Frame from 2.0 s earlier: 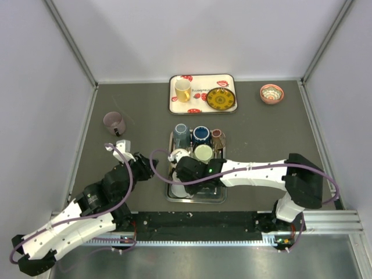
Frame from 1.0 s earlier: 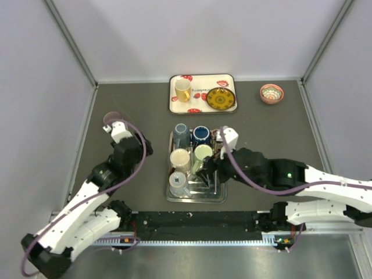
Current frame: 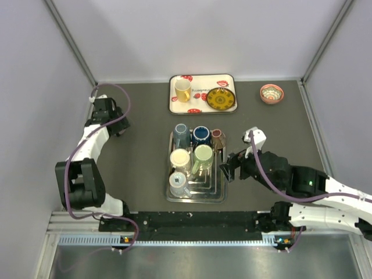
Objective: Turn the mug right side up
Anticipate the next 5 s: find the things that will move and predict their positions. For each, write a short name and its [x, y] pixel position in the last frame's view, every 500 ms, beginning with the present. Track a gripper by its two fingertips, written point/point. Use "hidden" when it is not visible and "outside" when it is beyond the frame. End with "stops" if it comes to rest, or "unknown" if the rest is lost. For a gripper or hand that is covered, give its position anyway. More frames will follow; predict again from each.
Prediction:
mauve mug: [115, 123] [115, 123] [115, 123] [115, 123] [115, 123] [118, 122] [136, 115] [162, 119] [183, 123] [196, 126] [204, 130]
robot's left gripper: [113, 132]/[126, 126] [112, 133]/[122, 128] [112, 131]/[120, 127] [114, 129]/[117, 128] [115, 128]/[116, 128] [116, 131]/[118, 130] [137, 124]/[138, 123] [161, 135]/[162, 135] [178, 137]/[179, 136] [189, 140]/[190, 140] [197, 146]/[197, 146]
robot's right gripper: [220, 164]/[238, 154] [223, 162]/[241, 153] [225, 161]/[243, 152] [225, 162]/[243, 153] [225, 162]/[243, 154] [224, 166]/[242, 157] [217, 166]/[233, 158] [211, 165]/[225, 159] [210, 161]/[216, 158] [204, 163]/[204, 157] [202, 151]/[203, 148]

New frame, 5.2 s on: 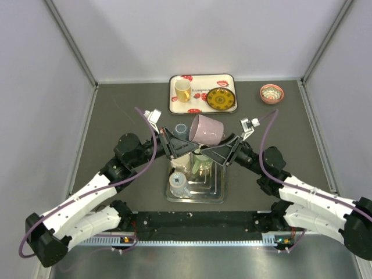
mauve mug: [206, 131] [206, 127] [205, 125] [204, 125] [204, 128] [206, 131] [212, 137] [221, 155] [215, 174] [208, 181] [206, 182]
robot's left gripper: [198, 146]/[198, 146] [198, 143]/[198, 143] [198, 142]/[199, 142] [198, 141]/[198, 141] [196, 145]/[198, 145] [191, 145]/[196, 146] [182, 144]/[189, 145] [160, 146]/[170, 144] [150, 147]/[161, 145] [149, 151]/[160, 149] [148, 153]/[159, 151]
robot's right gripper: [201, 150]/[201, 147] [201, 145]/[200, 144] [202, 143]/[201, 143] [201, 142]/[201, 142] [201, 146]/[201, 146] [203, 149]/[203, 149] [213, 153]/[214, 152] [226, 172]/[227, 171] [225, 186]/[226, 185] [217, 191]/[218, 190] [215, 191]/[216, 190]

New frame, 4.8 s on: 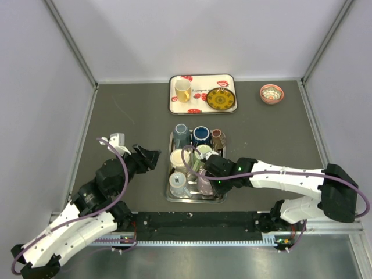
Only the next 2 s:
robot's right gripper: [215, 192]/[217, 191] [212, 192]/[216, 190] [205, 180]/[219, 172] [247, 138]/[266, 139] [248, 147]/[268, 150]

